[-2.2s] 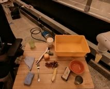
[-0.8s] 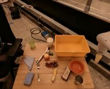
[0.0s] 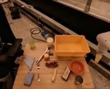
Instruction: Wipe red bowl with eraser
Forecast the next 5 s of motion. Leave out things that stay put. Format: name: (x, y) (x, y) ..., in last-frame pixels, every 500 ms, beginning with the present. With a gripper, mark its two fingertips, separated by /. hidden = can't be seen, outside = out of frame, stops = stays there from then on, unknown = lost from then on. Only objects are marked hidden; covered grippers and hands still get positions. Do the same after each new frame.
robot's right gripper: (96, 62)/(100, 52) (96, 60)/(98, 49) (87, 61)/(86, 48) (81, 64)/(77, 51) (80, 65)/(76, 52) (72, 71)/(66, 58) (68, 74)/(61, 62) (70, 76)/(62, 65) (70, 78)/(62, 67) (68, 76)/(62, 64) (69, 78)/(64, 65)

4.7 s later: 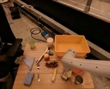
wooden-backed black eraser: (66, 74) (66, 74) (66, 74) (66, 74) (66, 73) (65, 66) (59, 64) (65, 63) (72, 65) (76, 65) (77, 64)
robot's right gripper: (68, 76)/(63, 64) (70, 79)/(64, 66) (70, 80)/(65, 68) (68, 78)/(64, 69) (66, 73)/(65, 70) (63, 66)/(63, 65) (58, 63)/(57, 62) (63, 63)/(63, 62) (74, 65)/(74, 64) (75, 65)/(75, 65) (76, 63)/(76, 62)

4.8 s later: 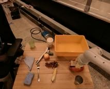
robot's right gripper: (76, 64)/(76, 63) (75, 63)/(75, 62) (76, 64)/(76, 63) (77, 64)/(77, 63) (75, 63)/(75, 63) (74, 64)/(74, 64) (77, 65)/(77, 65) (77, 62)/(77, 62) (74, 63)/(74, 62) (77, 64)/(77, 63) (78, 62)/(78, 62)

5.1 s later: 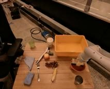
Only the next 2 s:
wooden-backed black eraser: (78, 63) (76, 64) (79, 64) (79, 63) (79, 64)
robot's right gripper: (77, 62)/(77, 62) (75, 63)/(75, 63) (79, 64)/(79, 64) (78, 62)/(78, 61) (77, 64)/(77, 64)

